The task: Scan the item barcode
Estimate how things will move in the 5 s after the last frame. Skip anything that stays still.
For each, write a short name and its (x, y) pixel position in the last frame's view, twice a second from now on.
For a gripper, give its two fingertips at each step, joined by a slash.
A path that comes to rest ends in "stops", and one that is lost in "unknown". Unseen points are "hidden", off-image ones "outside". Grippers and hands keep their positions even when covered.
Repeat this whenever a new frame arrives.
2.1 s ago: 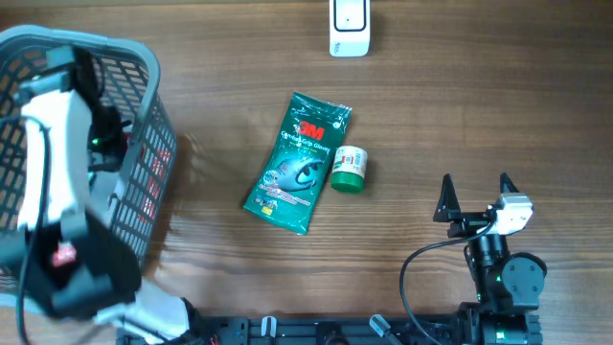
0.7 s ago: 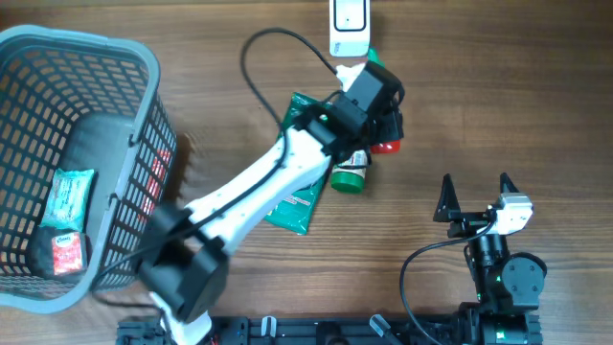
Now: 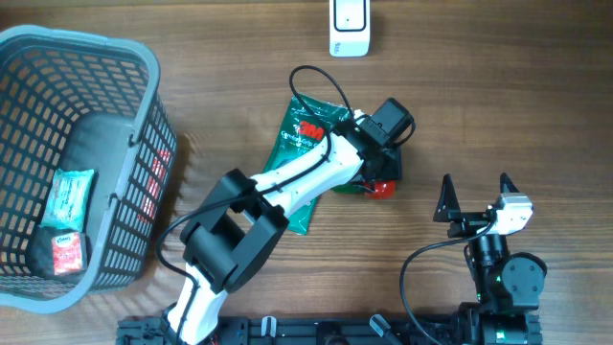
green 3M glove packet: (298, 163) (286, 164) (281, 164) stops
small jar with green lid: (349, 170) (344, 168) (339, 168) (341, 168) (333, 166) (333, 166) (337, 167) (337, 167) (335, 167) (333, 167) (341, 168)
light teal wipes packet: (68, 199) (68, 199) (68, 199) hidden (68, 199) (68, 199) (68, 199) (72, 194) (79, 185) (86, 176) hidden
robot's left gripper: (370, 172)/(396, 170) (349, 182)/(393, 181) (344, 134)/(397, 137) (148, 73)/(201, 35) (53, 184)/(63, 134) (71, 186)/(88, 145) (74, 196)/(93, 162) (73, 200)/(83, 179) (80, 192)/(80, 192) (82, 167)/(82, 167) (58, 150)/(58, 150)

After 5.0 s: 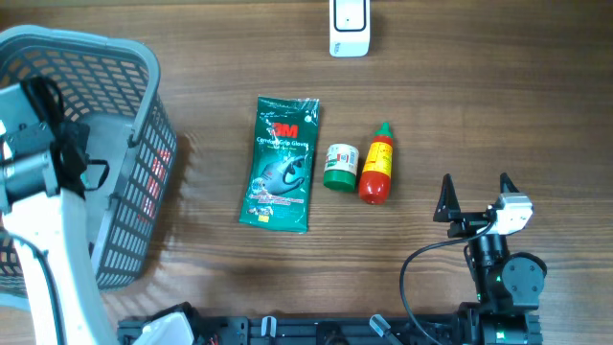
small jar with green lid: (341, 168) (332, 167) (335, 167) (335, 167) (335, 167) (334, 167) (329, 166) stops
light teal wipes packet: hidden (67, 90) (207, 80) (267, 103) (315, 132) (362, 161) (366, 162) stops
robot's left gripper: (58, 150)/(58, 150) (77, 99)/(77, 99) (214, 82)/(214, 82) (312, 101)/(312, 101) (361, 120)/(361, 120) (368, 154)/(368, 154) (350, 133)/(387, 133) (189, 69)/(234, 45) (33, 141)/(62, 83) (41, 218)/(25, 164) (62, 227)/(59, 196)

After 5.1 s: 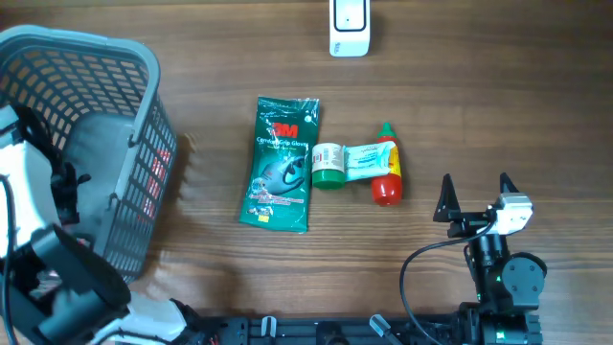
small red and white tissue pack: (68, 258) hidden hidden hidden (26, 172) (136, 65) (269, 153) (336, 195) (347, 203) stops
robot's left gripper: (65, 228)/(64, 203) (74, 246)/(80, 222) (66, 259)/(71, 235) (66, 247)/(66, 246) (12, 147)/(12, 146) (144, 63)/(144, 63) (291, 141)/(292, 141) (350, 188)/(350, 188) (349, 194)/(355, 192) (305, 152)/(352, 127) (109, 100)/(133, 38)

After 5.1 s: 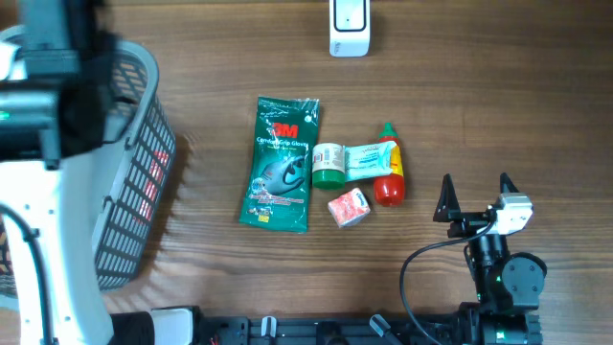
red stick sachet: (152, 185) (152, 185) (152, 185) (152, 185) (148, 186) (136, 192) (131, 195) (139, 191) (132, 174) (108, 138) (116, 112)
robot's left gripper: (73, 120)/(76, 52) (93, 151)/(56, 109) (136, 163)/(105, 138) (151, 190)/(129, 163) (152, 188)/(130, 156) (120, 202)/(98, 169) (121, 205)/(107, 169) (136, 216)/(123, 201) (121, 215)/(121, 215) (18, 139)/(18, 139) (114, 94)/(114, 93)

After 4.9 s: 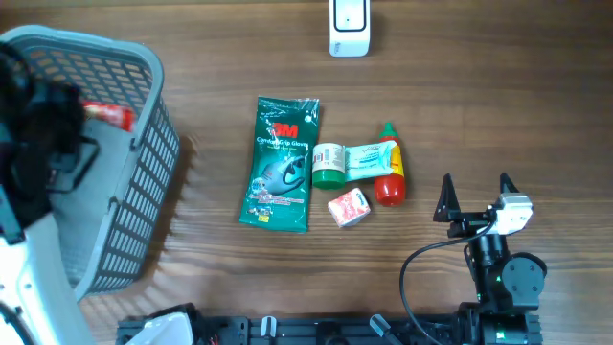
red stick sachet: (88, 109) (230, 123) (334, 137) (360, 151) (350, 171) stops
robot's left gripper: (80, 99)/(80, 99) (229, 115)/(229, 115) (326, 129)/(326, 129) (355, 146)/(355, 146) (333, 163)/(369, 159) (300, 142)/(349, 134) (258, 128)/(314, 116) (151, 122)/(207, 87) (113, 132)/(162, 89) (93, 128)/(138, 78) (97, 88)/(151, 45)

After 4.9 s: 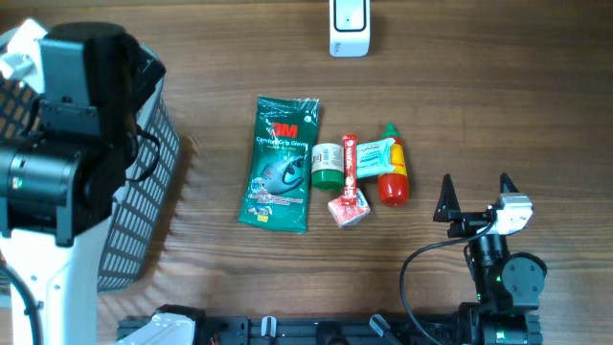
grey plastic basket: (79, 169) (79, 169) (64, 158) (56, 151) stops
robot's left gripper: (82, 100)/(129, 48) (184, 85)/(191, 83) (183, 108)/(183, 108) (150, 101)/(150, 101) (149, 120)/(159, 115) (178, 197)/(185, 192) (177, 237)/(221, 204) stops
robot's right gripper: (447, 176)/(499, 174) (447, 176)/(499, 174) (447, 176)/(499, 174) (447, 176)/(499, 174) (447, 176)/(499, 174) (447, 176)/(499, 174) (447, 176)/(499, 174) (447, 176)/(499, 174) (438, 178)/(487, 173) (407, 209)/(437, 181) (403, 181)/(432, 187)

